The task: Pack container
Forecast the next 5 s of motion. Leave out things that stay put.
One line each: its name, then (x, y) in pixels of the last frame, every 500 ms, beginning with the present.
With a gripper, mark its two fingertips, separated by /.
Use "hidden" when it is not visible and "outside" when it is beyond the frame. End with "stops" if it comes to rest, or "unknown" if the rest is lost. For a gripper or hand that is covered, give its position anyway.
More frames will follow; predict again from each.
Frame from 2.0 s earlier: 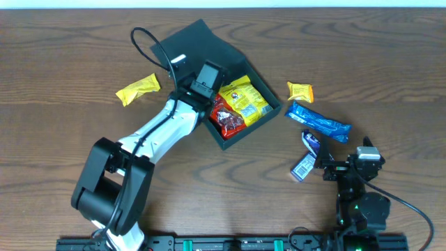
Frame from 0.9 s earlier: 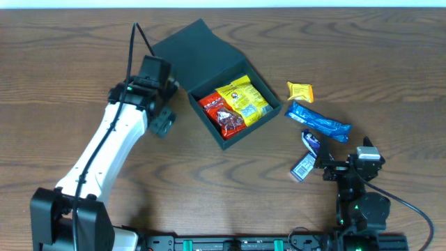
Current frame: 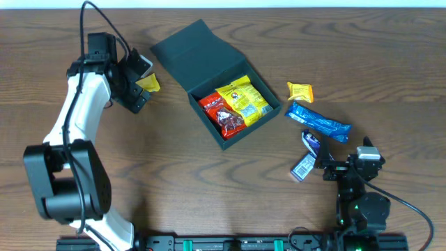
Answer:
long yellow snack packet: (138, 89) (138, 89) (138, 89) (139, 89) (140, 89) (148, 89) (155, 86) (175, 88) (205, 105) (227, 121) (234, 128)
robot's left gripper: (118, 82)/(143, 101) (121, 74)/(137, 99) (123, 77)/(140, 100) (131, 85)/(136, 92) (136, 87)/(137, 88) (144, 87)/(145, 88) (147, 87)/(148, 87) (177, 91)/(178, 92) (216, 107)/(217, 107) (216, 126)/(221, 122) (220, 121)/(225, 114)

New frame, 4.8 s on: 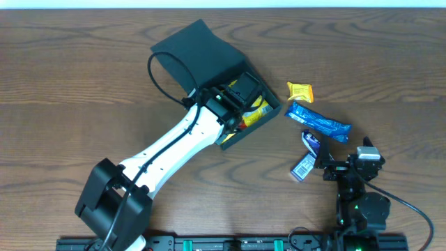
long yellow snack packet: (233, 128) (236, 128) (236, 128) hidden hidden (223, 121) stops
robot's left gripper: (216, 126)/(223, 118) (224, 115)/(229, 107) (223, 121)/(223, 120) (224, 123)/(224, 123) (224, 124)/(224, 123) (227, 122)/(227, 122) (188, 91)/(189, 91) (132, 112)/(170, 127) (127, 125)/(164, 138) (117, 154)/(151, 167) (116, 157)/(150, 169)
robot's right gripper: (324, 137)/(362, 137) (324, 137)/(362, 137) (324, 137)/(362, 137) (324, 137)/(362, 137) (324, 137)/(362, 137) (324, 137)/(362, 137) (324, 137)/(362, 137) (324, 137)/(362, 137) (324, 137)/(362, 137) (324, 136)/(364, 136) (317, 133)/(357, 126)

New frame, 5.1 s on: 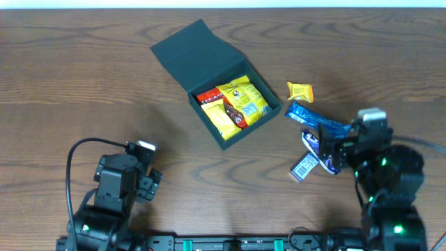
long yellow snack packet: (220, 120) (220, 120) (220, 120) (220, 120) (220, 119) (212, 112) (201, 98) (200, 93) (200, 93) (201, 95) (202, 98)
dark box with open lid: (216, 83) (216, 83) (216, 83) (216, 83) (216, 83) (216, 76) (218, 67) (222, 64) (222, 64) (223, 67) (225, 69)
red snack bag: (222, 109) (222, 109) (222, 109) (222, 109) (222, 109) (217, 102) (211, 91) (210, 87) (210, 87) (211, 90) (212, 92)
large yellow snack bag: (245, 100) (245, 100) (245, 100) (245, 100) (245, 100) (239, 97) (234, 91) (236, 89) (236, 89) (237, 91) (238, 94)
robot's right gripper: (319, 125)/(360, 119) (283, 120)/(318, 105) (237, 81)/(237, 81) (227, 83)/(227, 83) (206, 98)/(206, 98) (188, 86)/(188, 86) (205, 66)/(205, 66) (232, 71)/(232, 71) (238, 94)/(238, 94) (243, 114)/(243, 114) (248, 107)/(248, 107)

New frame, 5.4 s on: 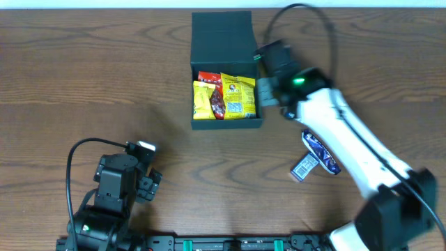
small yellow snack packet: hidden (300, 92) (300, 92) (300, 92) (300, 92) (300, 92) (300, 92) (300, 92) (299, 89) (293, 84) (275, 75)
robot's right gripper: (277, 89)/(281, 88) (291, 92)/(327, 102) (279, 84)/(304, 104) (275, 79)/(290, 107) (297, 79)/(305, 109) (300, 70)/(304, 101) (301, 72)/(304, 101) (299, 74)/(301, 97) (298, 85)/(299, 93) (293, 82)/(296, 88) (277, 66)/(284, 71)

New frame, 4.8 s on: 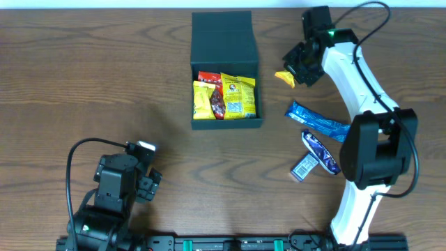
small yellow snack packet: (289, 75) (254, 75) hidden (227, 100) (226, 109) (225, 109) (223, 108) (222, 108) (222, 108) (222, 108) hidden
robot's right gripper: (290, 71)/(294, 76) (251, 72)/(257, 74) (230, 87)/(236, 86) (225, 99)/(231, 98) (222, 111)/(231, 110) (216, 113)/(233, 112) (220, 109)/(227, 109) (218, 104)/(218, 104) (225, 108)/(225, 108) (229, 111)/(229, 111) (234, 112)/(234, 112)

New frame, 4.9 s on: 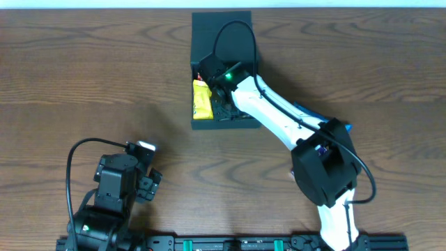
bright blue snack bar: (318, 121) hidden hidden (318, 121) (318, 121) (318, 121) (317, 121) (317, 122) (304, 110) (284, 90) (263, 70)
robot's right gripper: (232, 115)/(232, 115) (268, 103)/(268, 103) (297, 116)/(333, 135) (304, 119)/(312, 151) (315, 121)/(315, 147) (318, 109)/(319, 135) (317, 105)/(317, 128) (309, 113)/(309, 128) (302, 114)/(305, 123) (279, 91)/(287, 94) (253, 63)/(260, 69)

